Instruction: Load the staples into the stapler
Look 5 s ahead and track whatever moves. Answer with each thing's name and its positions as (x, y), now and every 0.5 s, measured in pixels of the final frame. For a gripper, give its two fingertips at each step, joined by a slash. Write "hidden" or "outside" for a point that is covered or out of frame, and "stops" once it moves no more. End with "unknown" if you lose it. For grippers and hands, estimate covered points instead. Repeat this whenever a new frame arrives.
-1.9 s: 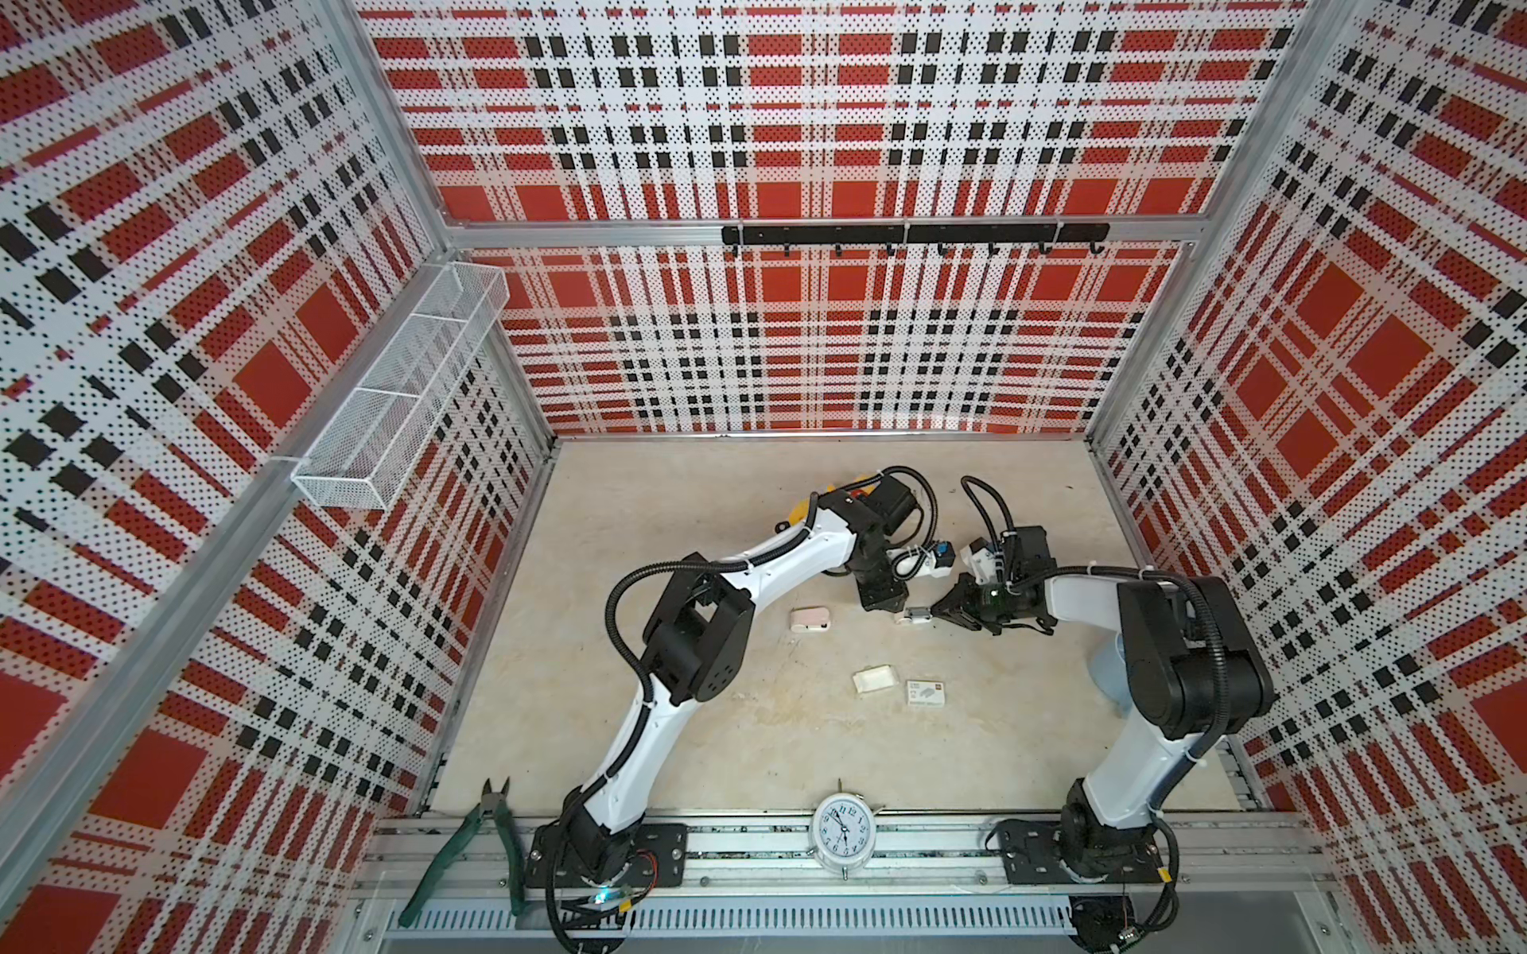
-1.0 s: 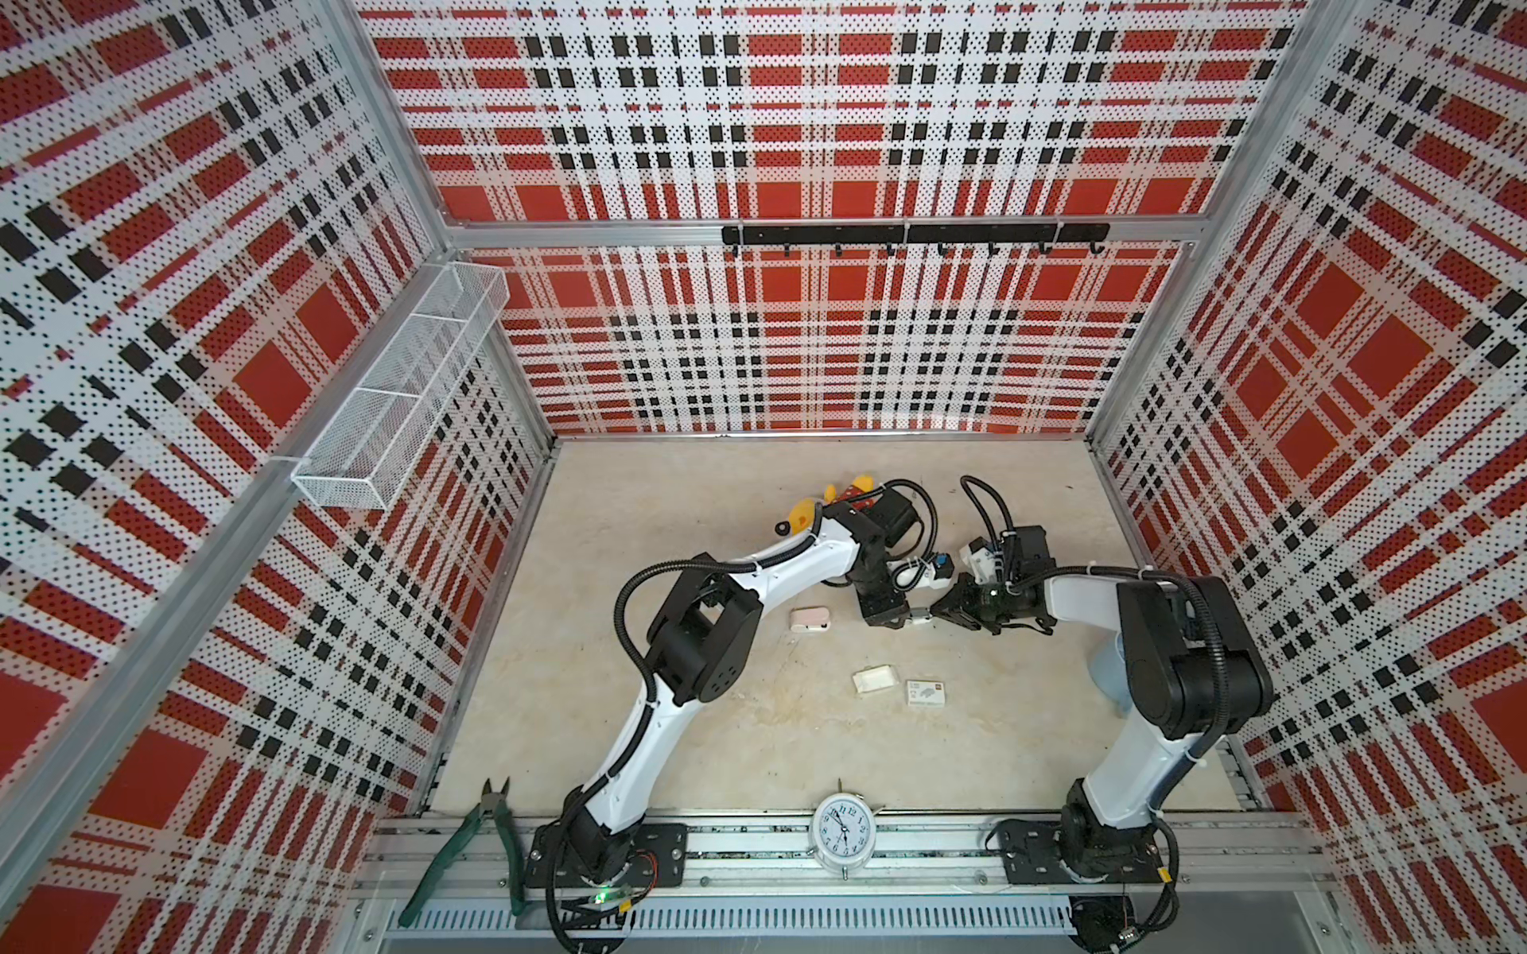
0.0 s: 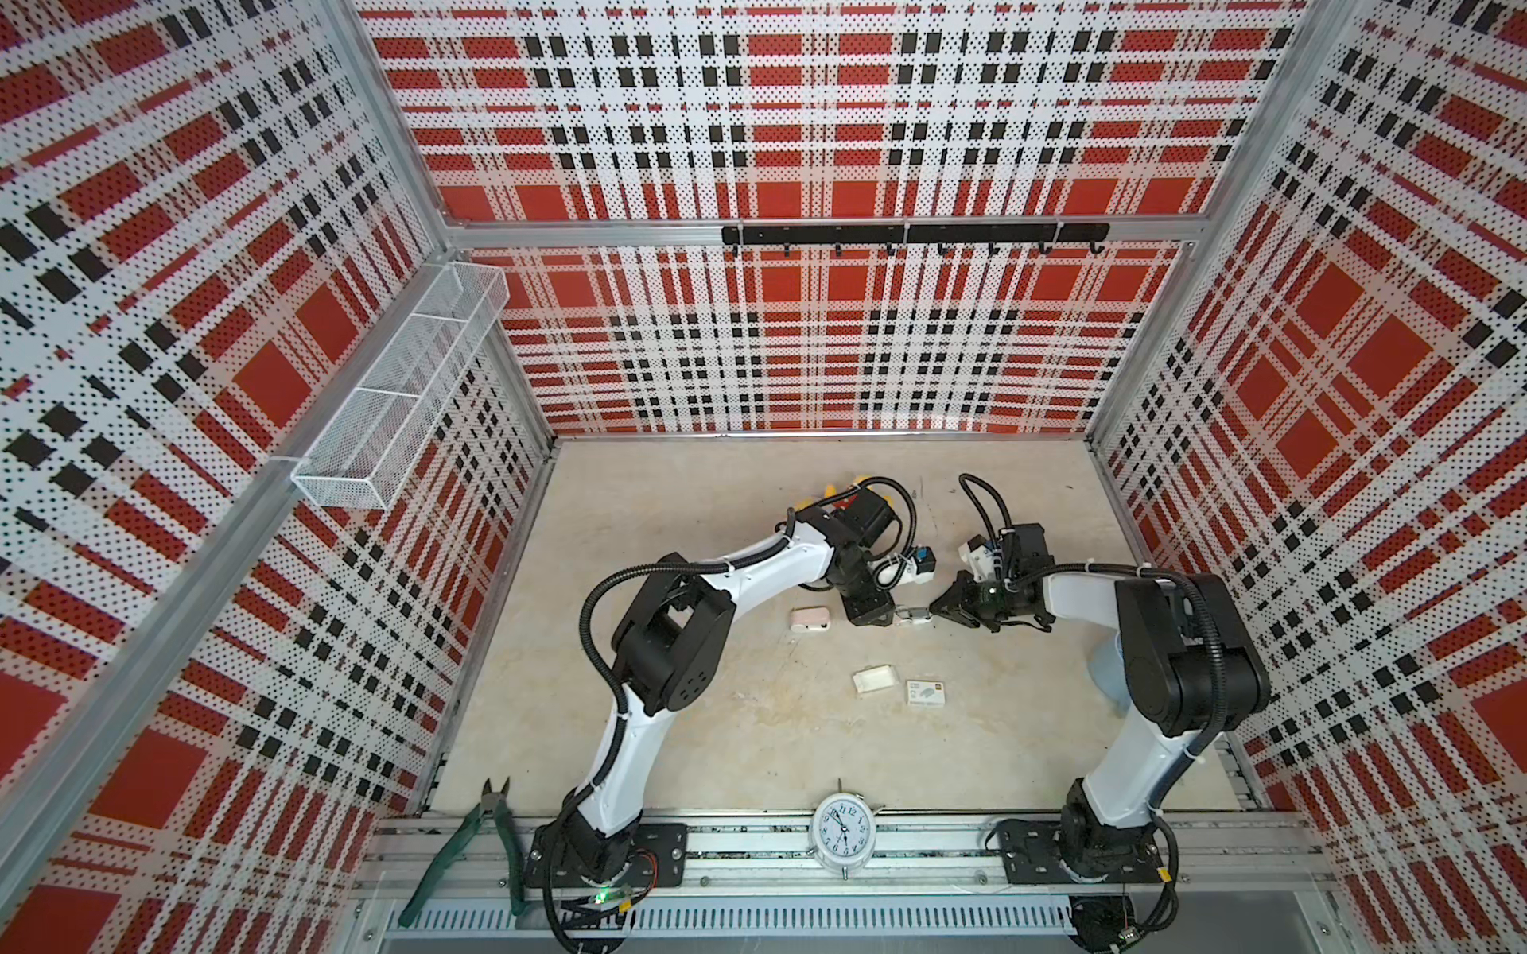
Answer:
robot's left gripper: (883, 604)/(889, 624) (885, 606)/(889, 618) (886, 606)/(890, 617) (900, 598)/(903, 609) (903, 600)/(906, 611) (908, 600)/(911, 610) (915, 600)/(918, 611) stops
robot's right gripper: (929, 609)/(930, 610) (929, 609)/(930, 610) (929, 608)/(930, 608) (927, 607)/(928, 607) (926, 607)/(927, 607) (926, 606)/(927, 607) (927, 607)/(927, 607) (929, 609)/(930, 609) (937, 607)/(939, 608) (972, 600)/(974, 601) (985, 599)/(987, 600)

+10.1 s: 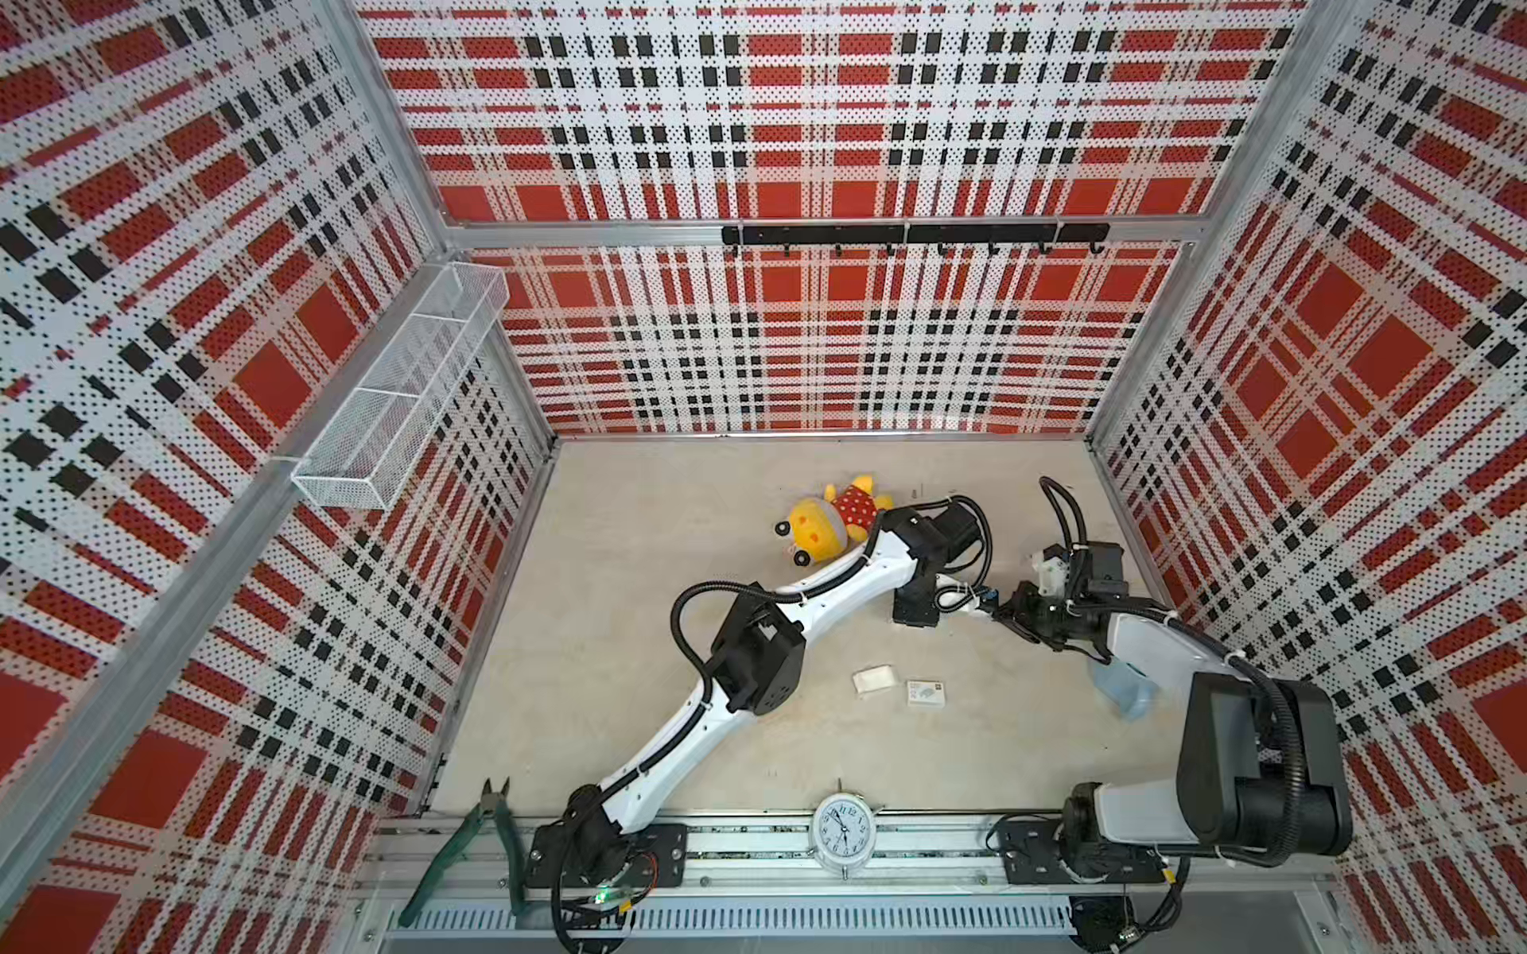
pink mini stapler: (914, 618) (914, 618) (914, 618) (914, 618) (914, 618) (914, 618) (914, 618) (906, 627) (892, 642) (885, 646) (880, 646)
robot's left gripper: (919, 616)/(918, 627) (919, 616)/(918, 627) (917, 618)/(917, 629) (917, 619)/(917, 630) (917, 620)/(916, 631) (916, 622)/(915, 633) (916, 625)/(915, 635) (917, 622)/(916, 633) (900, 644)/(900, 654) stops

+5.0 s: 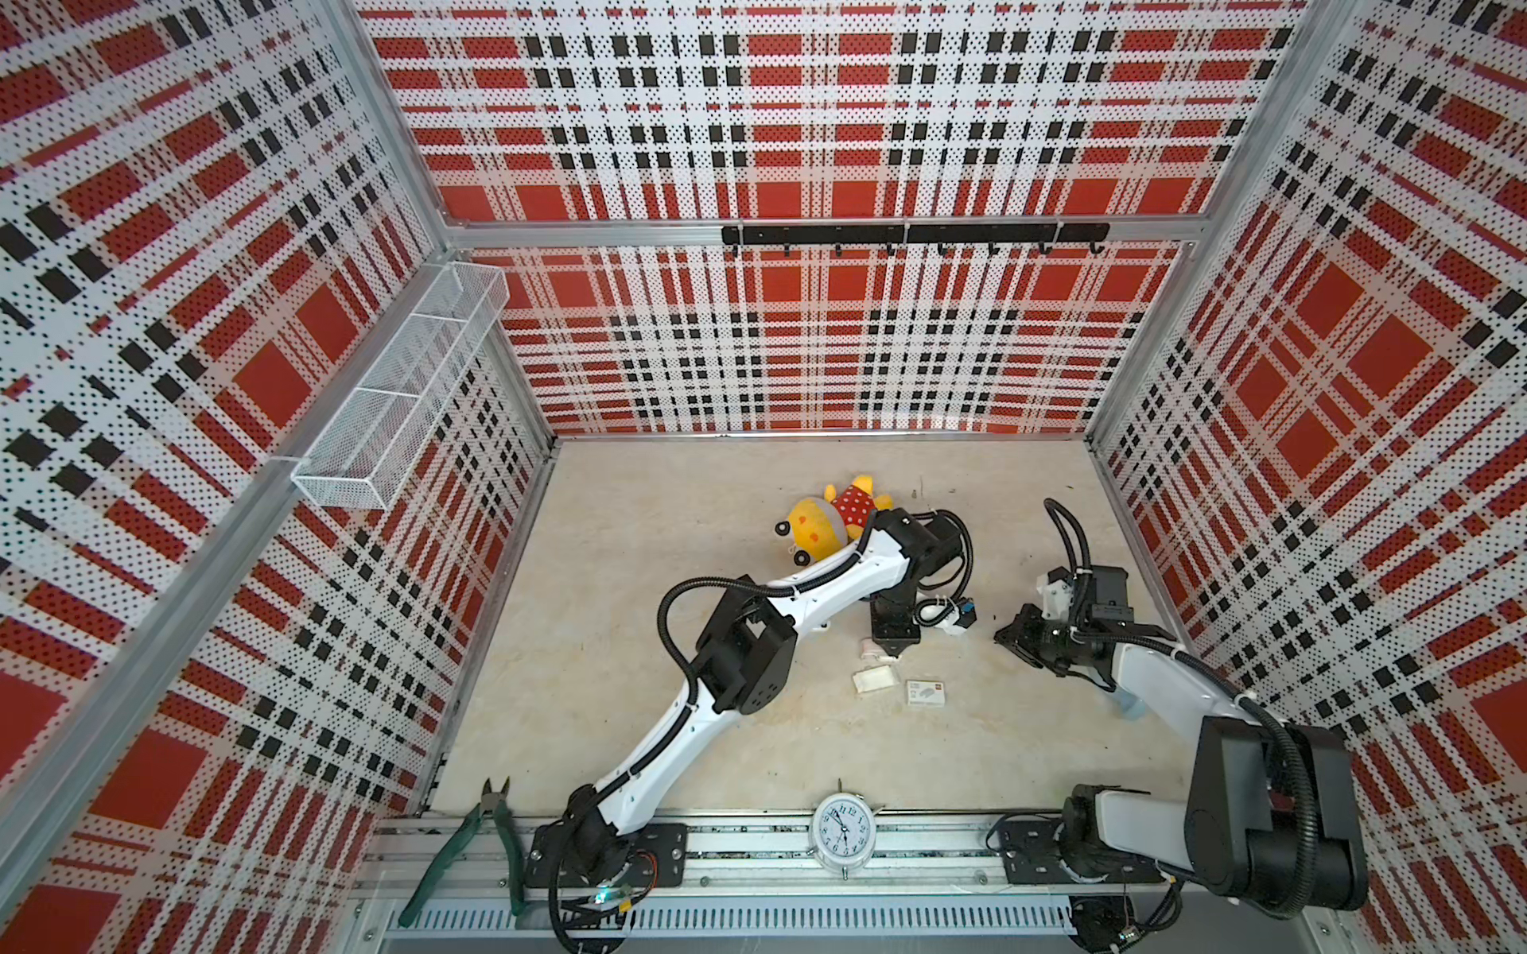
robot's left gripper: (890, 642)/(891, 652) (887, 636)/(888, 647) (885, 633)/(886, 644) (881, 632)/(882, 648) (881, 623)/(883, 648) (882, 601)/(886, 633) (789, 520)/(821, 558) (651, 550)/(702, 556) (621, 542)/(676, 543) (624, 565)/(679, 568) (622, 545)/(678, 546)
robot's right gripper: (996, 636)/(998, 638) (997, 635)/(999, 637) (998, 634)/(1001, 636) (999, 634)/(1001, 636) (999, 634)/(1002, 636) (998, 608)/(1011, 616) (992, 558)/(1037, 576) (1010, 565)/(1064, 573) (1019, 557)/(1075, 565) (1010, 556)/(1065, 561) (997, 559)/(1053, 560)

